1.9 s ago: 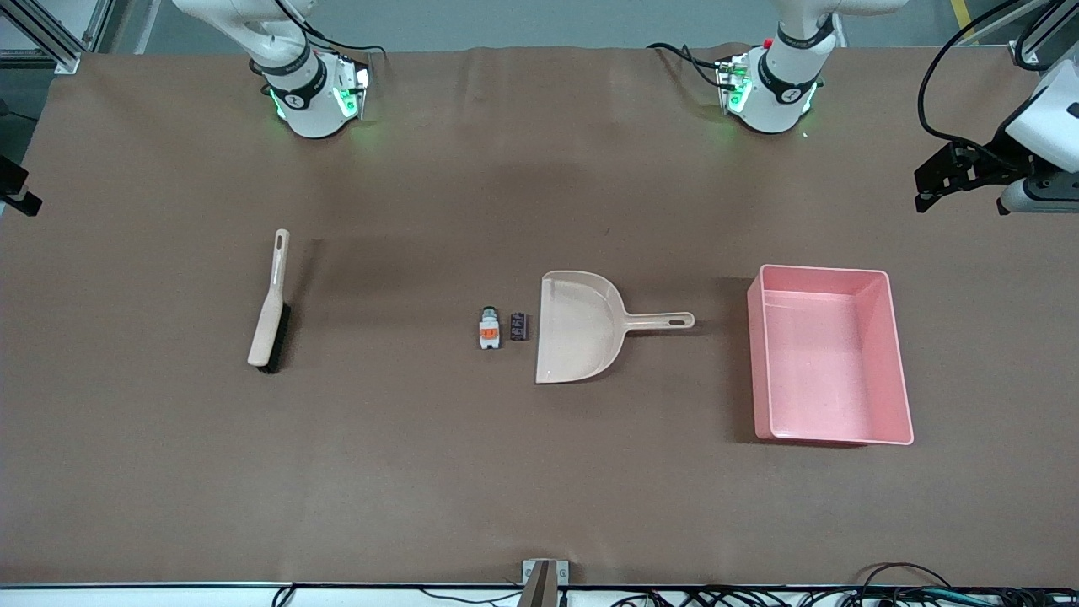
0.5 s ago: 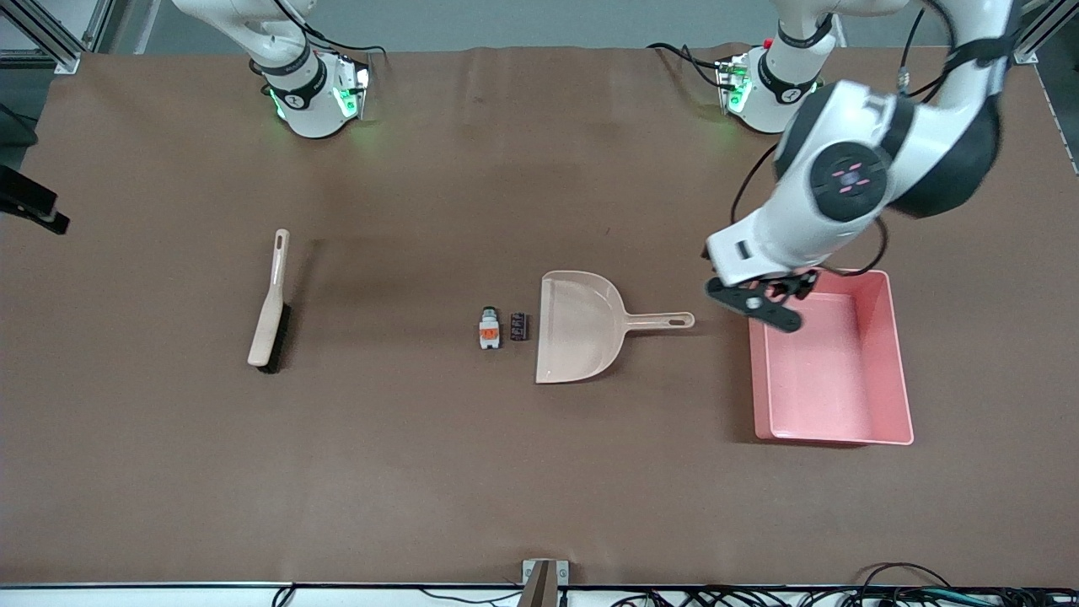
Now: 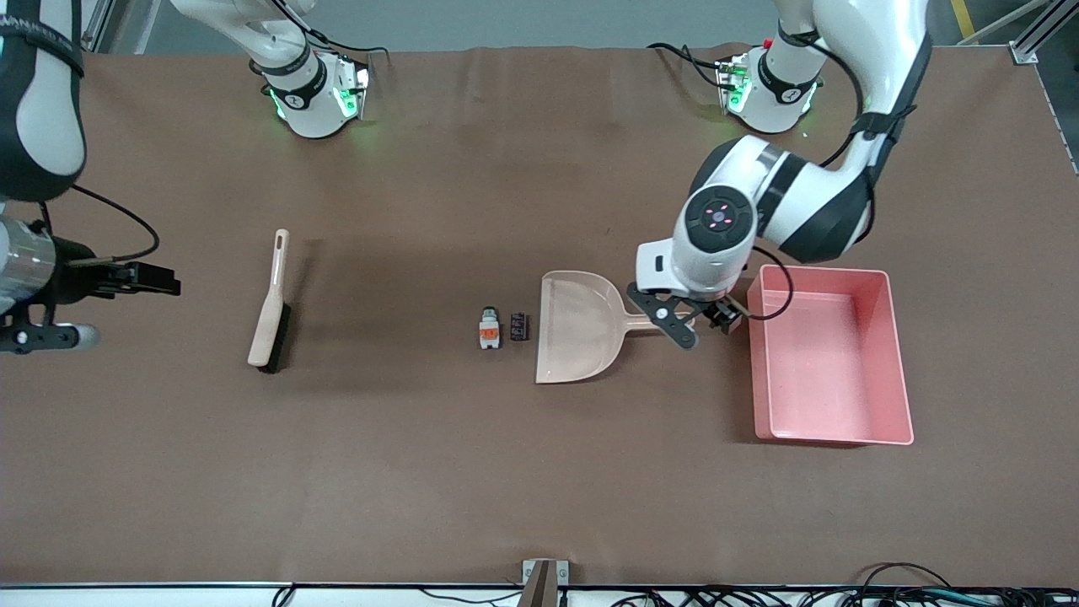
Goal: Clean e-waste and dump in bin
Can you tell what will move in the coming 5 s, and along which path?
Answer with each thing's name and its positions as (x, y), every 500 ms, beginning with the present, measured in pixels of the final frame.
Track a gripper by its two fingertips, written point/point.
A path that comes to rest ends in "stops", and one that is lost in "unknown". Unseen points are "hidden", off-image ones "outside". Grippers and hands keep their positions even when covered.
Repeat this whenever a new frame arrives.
beige hand brush: (271, 310) (271, 310) (271, 310) (271, 310) (271, 310) (271, 310) (274, 310) (290, 306) (341, 295) (390, 295) (432, 294)
robot's left gripper: (677, 289)/(716, 325) (655, 299)/(675, 333) (655, 302)/(664, 338) (649, 306)/(654, 339) (639, 310)/(643, 340) (639, 309)/(641, 339) (639, 313)/(641, 339) stops
robot's right gripper: (115, 291)/(175, 288) (174, 294)/(224, 293) (223, 299)/(268, 298) (236, 309)/(280, 310) (247, 314)/(289, 315) (257, 315)/(286, 316) (263, 316)/(282, 316) (277, 310)/(297, 310) (339, 299)/(359, 300) (395, 293)/(415, 294) (420, 301)/(439, 302)

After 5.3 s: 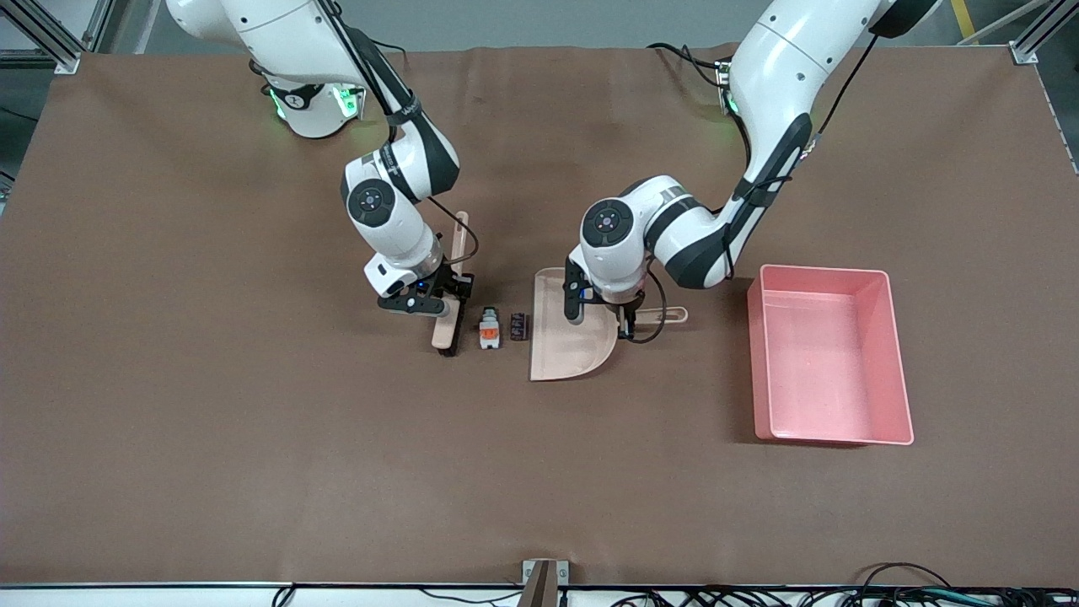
beige hand brush: (454, 293) (476, 292) (498, 292) (519, 286) (534, 280) (487, 296) (372, 323) (279, 336) (260, 332) (265, 326) (270, 325)
beige dustpan: (583, 322) (582, 321) (582, 320) (582, 320) (582, 320) (581, 322) (575, 332) (592, 349) (704, 380) (853, 390) (923, 363)
white and orange electronic part: (489, 329) (498, 329) (509, 329) (534, 326) (548, 320) (550, 320) (544, 329) (561, 343) (668, 373) (837, 377) (918, 356)
small black electronic part: (519, 325) (521, 325) (525, 325) (560, 326) (592, 326) (600, 326) (593, 337) (612, 353) (721, 380) (870, 381) (942, 361)
robot's left gripper: (632, 317)/(632, 332) (630, 316)/(630, 331) (629, 315)/(630, 331) (629, 315)/(630, 330) (629, 315)/(629, 330) (629, 315)/(629, 330) (624, 328)/(626, 343) (627, 341)/(628, 358) (747, 372)/(752, 392) (929, 377)/(940, 398) (997, 359)/(1004, 379)
robot's right gripper: (444, 298)/(463, 300) (462, 296)/(481, 297) (489, 296)/(508, 297) (509, 293)/(528, 293) (533, 284)/(551, 285) (494, 297)/(513, 298) (361, 331)/(382, 332) (269, 341)/(290, 341) (246, 339)/(266, 339) (258, 331)/(278, 332) (254, 330)/(283, 333)

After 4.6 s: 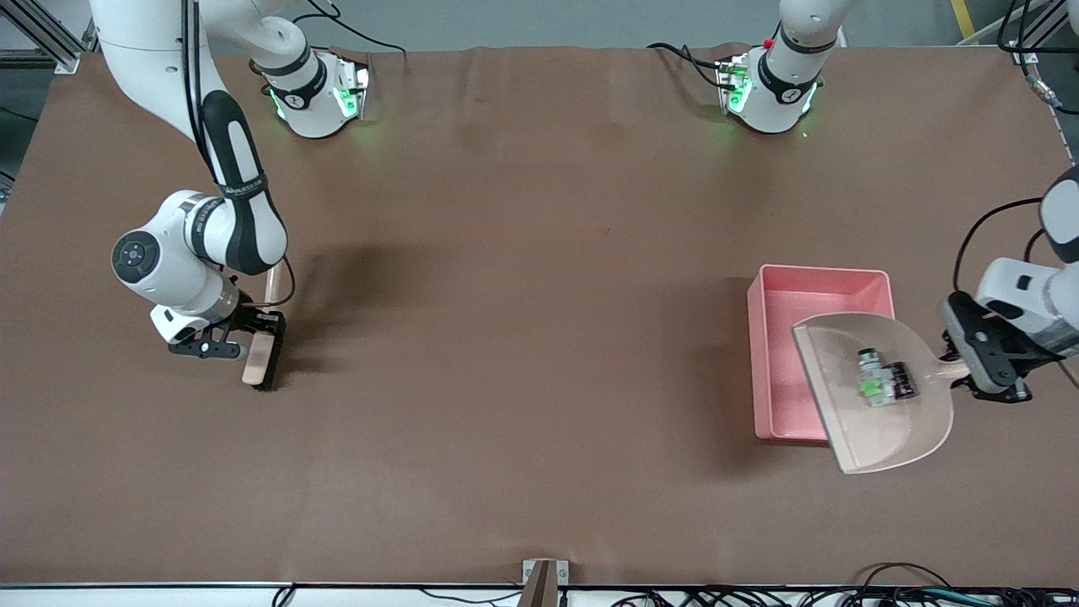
beige dustpan: (883, 390) (928, 360) (947, 349) (924, 353) (917, 368) (834, 371) (699, 358) (626, 346) (605, 339) (593, 336) (592, 336)
white and orange electronic part: (873, 376) (924, 353) (937, 345) (845, 366) (806, 390) hidden (787, 401) stops
small black electronic part: (900, 379) (947, 358) (957, 348) (870, 356) hidden hidden hidden hidden hidden hidden hidden
robot's left gripper: (948, 373)/(959, 394) (1004, 355)/(1010, 375) (1038, 344)/(1042, 365) (1006, 348)/(1009, 368) (1021, 360)/(1024, 381) (916, 368)/(920, 390) (731, 345)/(734, 364) (654, 336)/(654, 353) (643, 333)/(642, 349) (641, 330)/(641, 346) (638, 310)/(647, 353)
robot's right gripper: (259, 331)/(278, 332) (250, 331)/(284, 334) (227, 350)/(272, 351) (190, 348)/(240, 344) (119, 323)/(176, 319) (80, 295)/(140, 290) (36, 285)/(102, 278) (19, 249)/(90, 240) (31, 246)/(102, 238) (29, 238)/(102, 229) (19, 217)/(96, 207)

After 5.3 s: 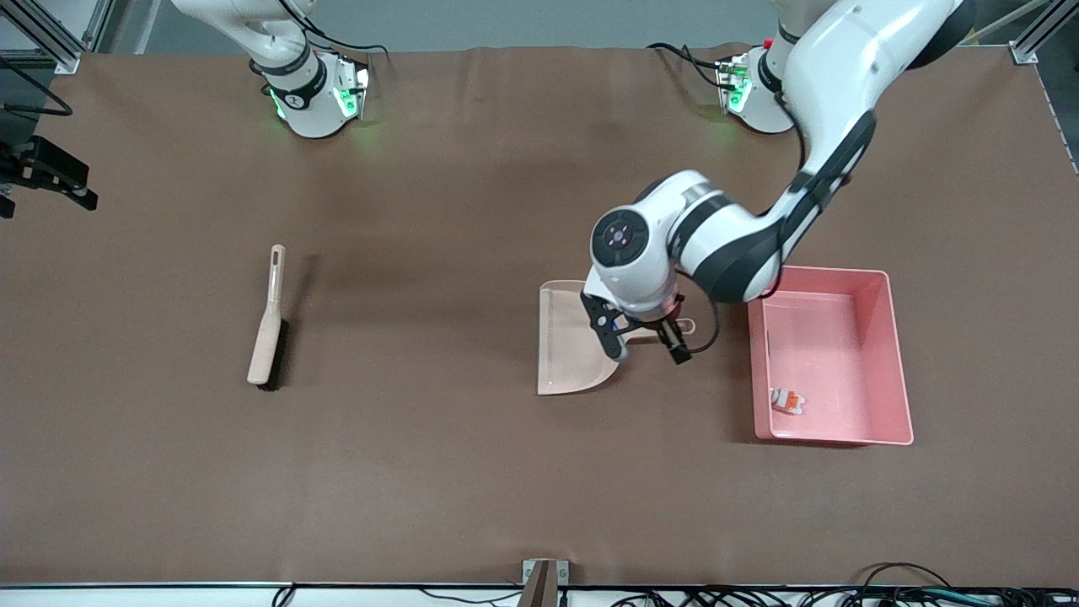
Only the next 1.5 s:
robot's left gripper: (660, 312)/(683, 355) (733, 324)/(789, 357) (807, 292)/(885, 308) (887, 219)/(965, 221)

